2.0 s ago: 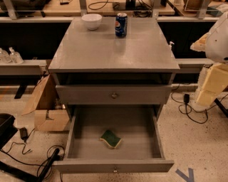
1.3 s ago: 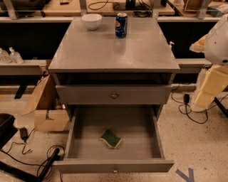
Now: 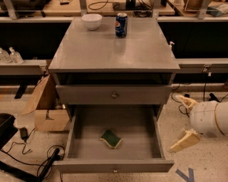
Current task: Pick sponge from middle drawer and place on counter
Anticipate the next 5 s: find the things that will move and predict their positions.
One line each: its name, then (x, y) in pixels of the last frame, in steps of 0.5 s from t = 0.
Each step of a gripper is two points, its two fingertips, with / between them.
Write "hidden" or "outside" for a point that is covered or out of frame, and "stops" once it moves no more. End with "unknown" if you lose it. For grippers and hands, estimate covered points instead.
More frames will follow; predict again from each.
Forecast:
cream two-finger gripper: (169, 151)/(176, 97) (168, 146)/(177, 93) (157, 147)/(168, 98) (143, 148)/(158, 104) (136, 150)/(152, 109) (129, 152)/(146, 113) (121, 153)/(138, 116) (110, 153)/(124, 119) (103, 154)/(116, 122) (103, 152)/(116, 123) (103, 151)/(117, 124)

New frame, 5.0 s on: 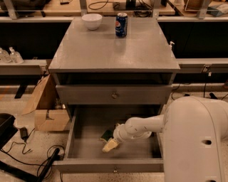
green and yellow sponge: (111, 139) (110, 139) (109, 140) (109, 138) (121, 115) (136, 84) (146, 52) (136, 38) (124, 33) (120, 37) (120, 37)
cream two-finger gripper: (103, 151)/(117, 124) (103, 152)/(116, 127) (103, 150)/(112, 132) (105, 144)/(110, 131) (118, 121)/(123, 107) (132, 89)/(137, 76) (141, 58)/(146, 45) (130, 43)/(136, 32) (118, 37)/(123, 27) (114, 41)/(119, 31) (113, 42)/(119, 32)

